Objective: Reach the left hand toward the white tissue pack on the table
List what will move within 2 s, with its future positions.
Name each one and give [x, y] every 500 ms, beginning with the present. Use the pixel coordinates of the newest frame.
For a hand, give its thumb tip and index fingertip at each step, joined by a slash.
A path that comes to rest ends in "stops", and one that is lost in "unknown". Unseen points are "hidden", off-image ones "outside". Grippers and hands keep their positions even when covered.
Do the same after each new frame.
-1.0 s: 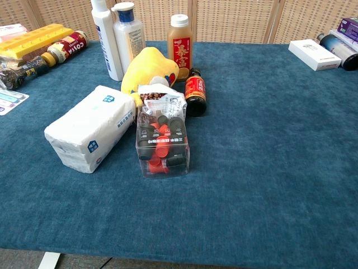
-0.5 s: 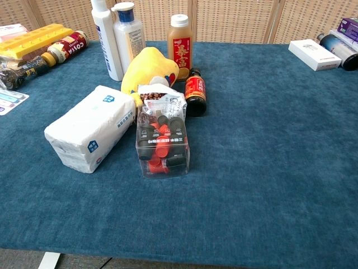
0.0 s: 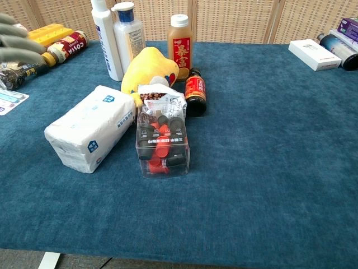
white tissue pack: [91, 128] [91, 128] [93, 129] [79, 91] [55, 27]
five-fingered robot hand: [0, 84]/[44, 61] [36, 120]/[102, 91] [55, 136]/[118, 120] outside outside

